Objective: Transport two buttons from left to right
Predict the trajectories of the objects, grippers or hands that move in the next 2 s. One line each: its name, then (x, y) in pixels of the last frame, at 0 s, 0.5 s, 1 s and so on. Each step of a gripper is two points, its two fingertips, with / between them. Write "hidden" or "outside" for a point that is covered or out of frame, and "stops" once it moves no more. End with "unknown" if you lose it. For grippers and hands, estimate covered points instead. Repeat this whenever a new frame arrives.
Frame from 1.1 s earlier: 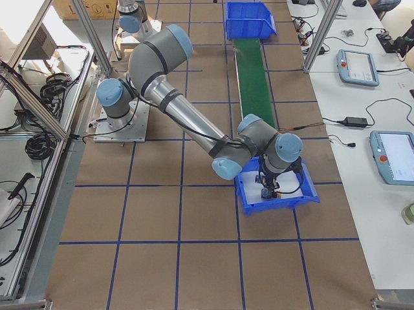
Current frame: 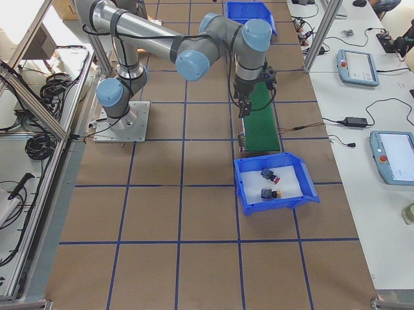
robot gripper: (241, 118)/(243, 112) (236, 87)/(237, 81) (233, 67)/(234, 61) stops

